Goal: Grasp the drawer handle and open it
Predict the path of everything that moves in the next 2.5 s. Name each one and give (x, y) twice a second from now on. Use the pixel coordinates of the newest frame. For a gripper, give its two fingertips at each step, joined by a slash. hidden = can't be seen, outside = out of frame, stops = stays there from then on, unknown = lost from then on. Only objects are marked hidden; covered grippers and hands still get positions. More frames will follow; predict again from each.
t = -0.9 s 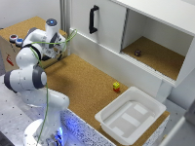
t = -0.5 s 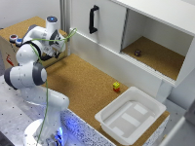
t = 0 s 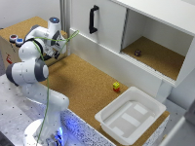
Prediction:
gripper: (59, 52)/(50, 47) (59, 55)/(52, 49) (60, 57)/(53, 50) (60, 58)/(53, 51) (60, 59)/(53, 52) (58, 56)/(56, 54)

